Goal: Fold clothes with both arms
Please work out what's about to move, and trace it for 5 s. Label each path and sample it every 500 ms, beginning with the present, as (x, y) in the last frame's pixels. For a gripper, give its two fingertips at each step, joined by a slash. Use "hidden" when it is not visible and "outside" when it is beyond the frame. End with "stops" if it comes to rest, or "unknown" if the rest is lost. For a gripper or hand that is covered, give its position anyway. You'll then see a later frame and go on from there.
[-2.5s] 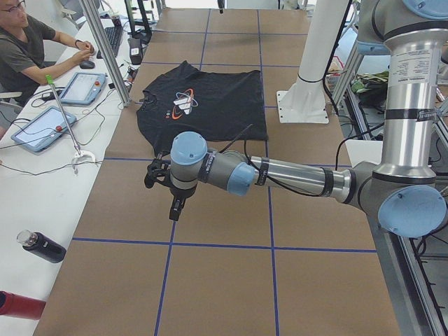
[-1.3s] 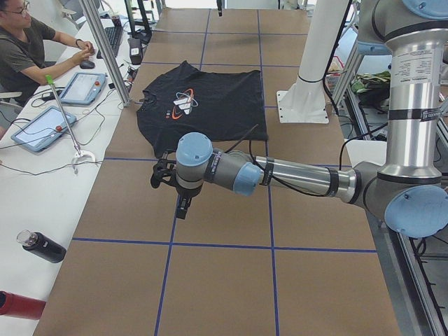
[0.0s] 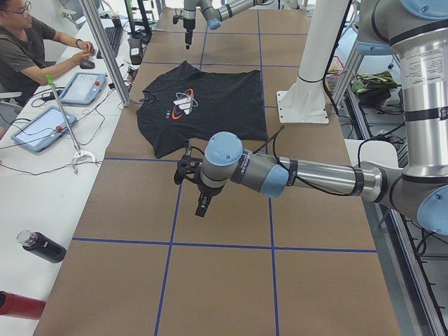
robot's left gripper: (200, 211)/(208, 188) (200, 211)/(208, 188) (201, 211)/(209, 188) (201, 212)/(209, 188) (202, 212)/(210, 189) (204, 213)/(212, 190) (203, 212)/(212, 189) (203, 208)/(212, 186) (202, 206)/(211, 183) (183, 189)/(191, 168) (164, 167)/(172, 148)
robot's right gripper: (189, 48)/(191, 44) (186, 57)/(187, 52) (186, 62)/(187, 57) (187, 62)/(188, 59) (187, 61)/(187, 61) (186, 60)/(186, 60) (187, 66)/(187, 66) (185, 76)/(185, 76) (183, 80)/(183, 80) (180, 81)/(183, 79) (189, 74)/(193, 72)

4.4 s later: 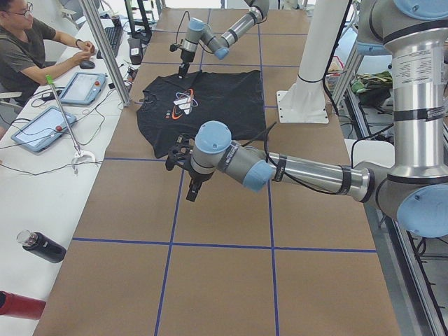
robot's left gripper: (190, 195)/(198, 173) (166, 172)/(175, 152) (162, 163)/(169, 146) (158, 160)/(164, 144) (157, 158)/(162, 144) (158, 158)/(161, 149) (157, 158)/(159, 152) (156, 158)/(158, 152) (157, 157)/(158, 153) (158, 146)/(158, 146) (167, 118)/(167, 118)
robot's right gripper: (180, 81)/(182, 80) (186, 77)/(189, 74) (196, 69)/(199, 67) stops

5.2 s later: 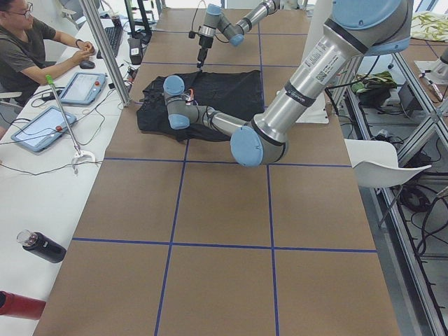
robot's left gripper: (172, 109)/(172, 109) (173, 105)/(173, 105) (169, 106)/(169, 106) (170, 104)/(170, 97) (181, 105)/(180, 91) (182, 106)/(181, 90) (182, 106)/(181, 91) (183, 108)/(182, 92) stops
robot's right gripper: (199, 68)/(202, 66) (199, 68)/(202, 66) (199, 68)/(202, 66) (200, 68)/(204, 66) (217, 66)/(223, 64) (240, 66)/(247, 63) (251, 71)/(257, 68) (256, 72)/(261, 68) (258, 72)/(262, 70) (259, 73)/(262, 70) (262, 71)/(262, 71)

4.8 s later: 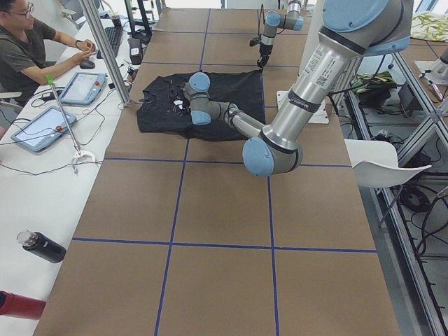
black printed T-shirt: (203, 105) (207, 104) (211, 103) stops
robot's left gripper: (183, 110)/(182, 95) (194, 114)/(192, 99) (230, 126)/(225, 111) (258, 135)/(251, 123) (271, 139)/(265, 129) (273, 139)/(268, 131) (272, 139)/(268, 132) (271, 132)/(270, 132) (276, 120)/(276, 120) (284, 111)/(284, 111) (268, 102)/(268, 102)
robot's right gripper: (261, 72)/(261, 72) (264, 67)/(264, 67) (271, 62)/(271, 62) (272, 62)/(272, 62) (272, 63)/(272, 63) (272, 63)/(272, 63) (271, 63)/(271, 63) (271, 63)/(271, 63) (270, 61)/(270, 61) (272, 54)/(272, 54) (260, 53)/(260, 53)

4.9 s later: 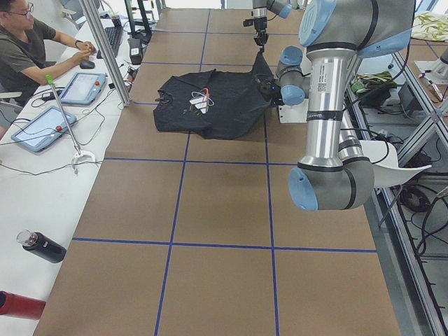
black printed T-shirt: (215, 102) (206, 103) (197, 104) (194, 103) stops
robot's left gripper: (272, 103)/(272, 103) (235, 104)/(235, 104) (206, 115)/(206, 115) (188, 118)/(188, 118) (176, 121)/(176, 121) (173, 127)/(173, 127) (170, 130)/(170, 130) (167, 133)/(166, 129) (166, 130)/(165, 126) stops
robot's right gripper: (263, 52)/(263, 52) (236, 52)/(236, 52) (215, 48)/(216, 48) (202, 48)/(202, 48) (192, 53)/(192, 53) (189, 58)/(189, 58) (185, 62)/(185, 62) (181, 63)/(182, 63) (192, 65)/(199, 63) (211, 70)/(218, 67) (217, 74)/(224, 71)

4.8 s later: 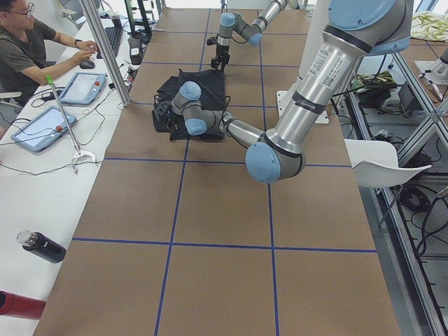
black printed T-shirt: (192, 104) (192, 104) (192, 104) (192, 104) (199, 101) (214, 97) (229, 92) (233, 92) (235, 92) stops
robot's left gripper: (167, 128)/(165, 123) (167, 128)/(165, 123) (167, 128)/(165, 123) (167, 128)/(165, 123) (167, 127)/(165, 123) (168, 120)/(166, 116) (173, 114)/(171, 110) (183, 113)/(182, 108) (208, 116)/(206, 111) (226, 125)/(222, 118) (227, 129)/(223, 121)
robot's right gripper: (216, 73)/(222, 70) (217, 73)/(224, 71) (219, 74)/(225, 71) (222, 73)/(222, 73) (228, 66)/(228, 66) (249, 63)/(249, 63) (277, 66)/(277, 66) (283, 69)/(285, 66) (254, 66)/(262, 61) (223, 62)/(232, 59) (217, 61)/(226, 58)

